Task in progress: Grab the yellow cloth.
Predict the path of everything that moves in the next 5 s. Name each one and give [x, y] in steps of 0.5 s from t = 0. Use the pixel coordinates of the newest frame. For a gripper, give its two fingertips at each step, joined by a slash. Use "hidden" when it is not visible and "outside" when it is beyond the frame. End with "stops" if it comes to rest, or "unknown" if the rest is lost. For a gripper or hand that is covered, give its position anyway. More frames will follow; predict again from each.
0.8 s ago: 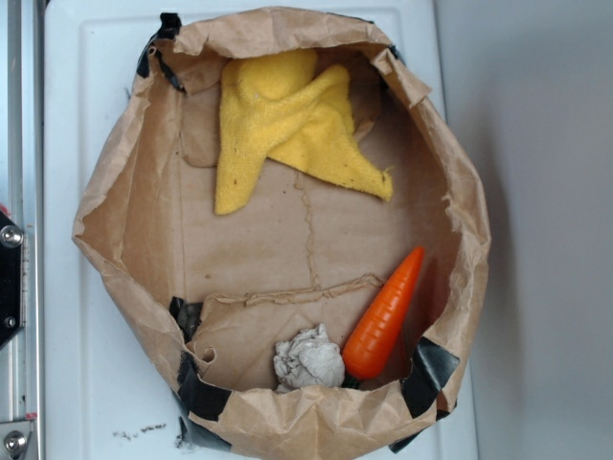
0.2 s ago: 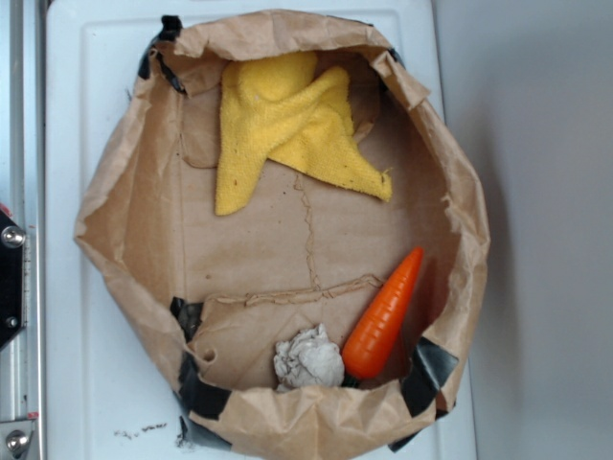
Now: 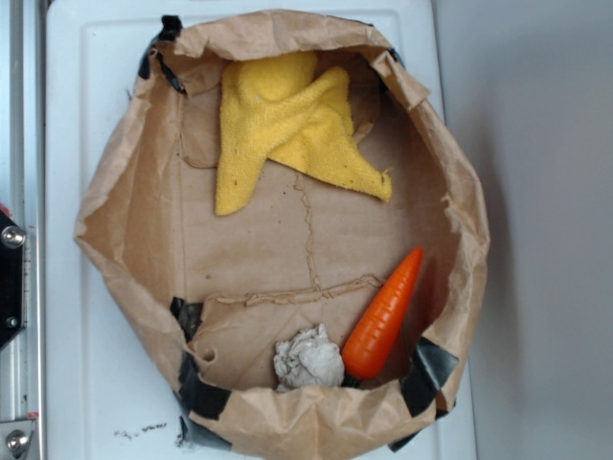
black robot gripper: outside outside [170, 203]/[214, 165] [281, 189]/[333, 161] [168, 200]/[215, 165] [67, 199]/[106, 160] [114, 195]/[162, 169] [187, 194]/[246, 184] [242, 181]/[302, 171] [282, 159]/[340, 146] [274, 130]/[331, 113]

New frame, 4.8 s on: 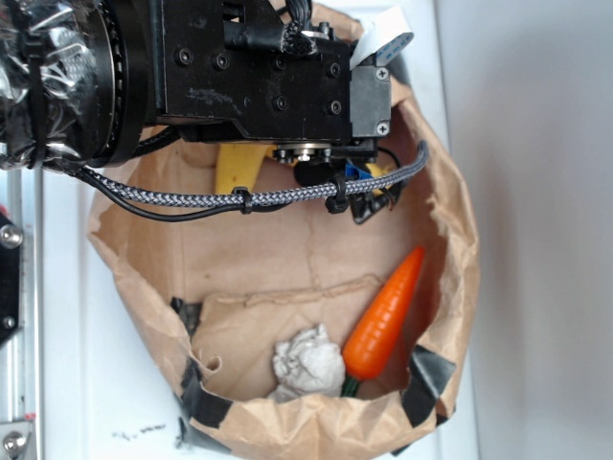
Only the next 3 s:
yellow cloth: [288, 129] [287, 127] [286, 126] [285, 130] [284, 133] [273, 161] [290, 195]
black robot gripper: [278, 133]/[335, 118] [268, 124]/[325, 105] [259, 115]/[314, 93] [259, 119]/[282, 111] [239, 128]/[259, 126] [234, 154]/[254, 151] [284, 182]/[306, 178]

